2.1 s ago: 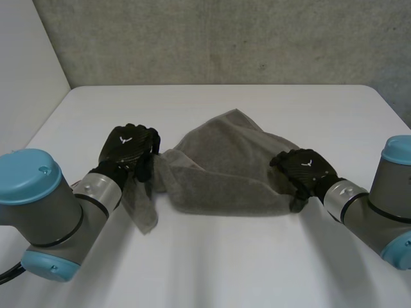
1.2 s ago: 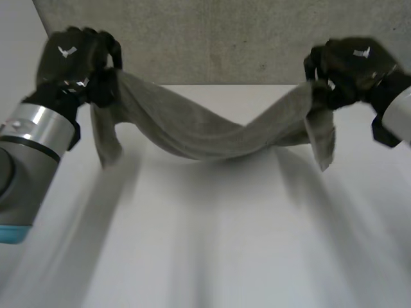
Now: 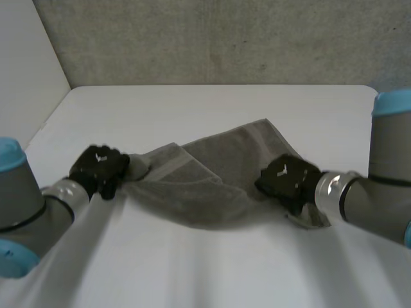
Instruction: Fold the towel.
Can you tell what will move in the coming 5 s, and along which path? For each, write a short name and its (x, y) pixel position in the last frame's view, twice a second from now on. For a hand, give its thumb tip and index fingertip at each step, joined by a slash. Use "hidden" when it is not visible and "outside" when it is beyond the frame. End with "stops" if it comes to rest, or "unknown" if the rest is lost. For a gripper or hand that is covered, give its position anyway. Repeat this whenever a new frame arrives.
gray towel: (222, 175) (220, 187) (215, 188) (212, 181) (207, 183) (205, 190) (204, 189) (204, 189) (204, 189) (203, 189) (197, 160)
left robot hand: (110, 195)/(125, 175) (115, 191)/(130, 163) (129, 172)/(139, 151) (108, 167)/(115, 150) (99, 174)/(107, 152) (119, 186)/(129, 161) (149, 188)/(160, 169) (150, 194)/(160, 174) (148, 194)/(158, 174) (144, 191)/(154, 173) (124, 135)/(133, 114)
right robot hand: (292, 210)/(259, 187) (295, 240)/(259, 214) (295, 239)/(260, 213) (302, 218)/(269, 191) (304, 205)/(274, 178) (301, 216)/(269, 189) (300, 224)/(268, 195) (300, 225)/(267, 196) (300, 226)/(268, 198) (301, 226)/(270, 199) (317, 165)/(292, 141)

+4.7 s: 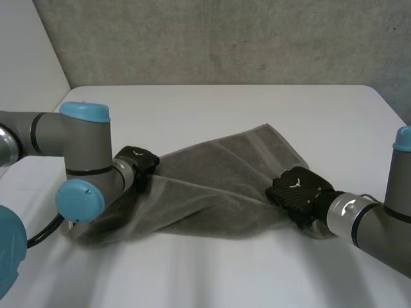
gray towel: (203, 189) (193, 141) (199, 127) (214, 137) (217, 153) (210, 163) stops
left robot hand: (142, 189)/(152, 173) (112, 98)/(121, 76) (117, 73)/(125, 55) (115, 113)/(121, 100) (109, 162)/(116, 147) (85, 163)/(90, 148) (81, 163)/(86, 148) (82, 165)/(87, 149) (83, 165)/(87, 150) (83, 165)/(87, 150) (80, 163)/(85, 147)
right robot hand: (301, 225)/(270, 199) (327, 125)/(306, 103) (304, 93)/(285, 69) (291, 159)/(265, 137) (295, 200)/(270, 177) (318, 215)/(290, 183) (316, 223)/(291, 191) (310, 226)/(289, 197) (309, 225)/(291, 193) (310, 221)/(295, 188) (322, 205)/(304, 183)

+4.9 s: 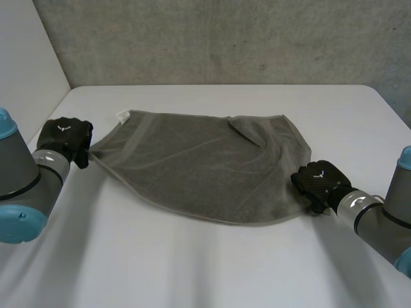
gray towel: (209, 164) (209, 154) (210, 149) (211, 160) (213, 171) (213, 171) (216, 171) (229, 174) (235, 178) stops
left robot hand: (83, 166)/(87, 150) (69, 152)/(74, 134) (61, 143)/(68, 123) (83, 147)/(87, 130) (104, 152)/(107, 136) (116, 160)/(118, 112) (125, 186)/(133, 133) (124, 186)/(133, 134) (123, 184)/(131, 131) (124, 185)/(132, 131) (126, 187)/(135, 133)
right robot hand: (315, 210)/(298, 188) (348, 184)/(330, 164) (368, 163)/(351, 143) (341, 162)/(325, 133) (314, 161)/(299, 124) (326, 163)/(306, 118) (340, 199)/(319, 166) (338, 191)/(320, 168) (235, 188)/(218, 168) (240, 197)/(223, 171) (301, 209)/(280, 172)

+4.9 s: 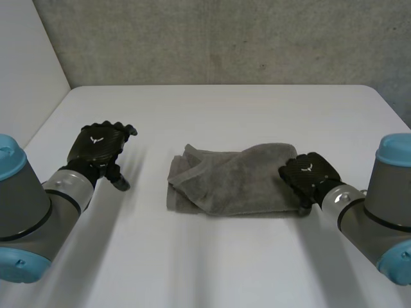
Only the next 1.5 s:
gray towel: (236, 181) (232, 182) (229, 183) (226, 184)
left robot hand: (126, 187)/(135, 133) (125, 184)/(134, 129) (125, 180)/(134, 125) (125, 177)/(134, 121)
right robot hand: (303, 211)/(283, 174) (292, 199)/(271, 165) (282, 188)/(260, 155) (273, 178)/(250, 148)

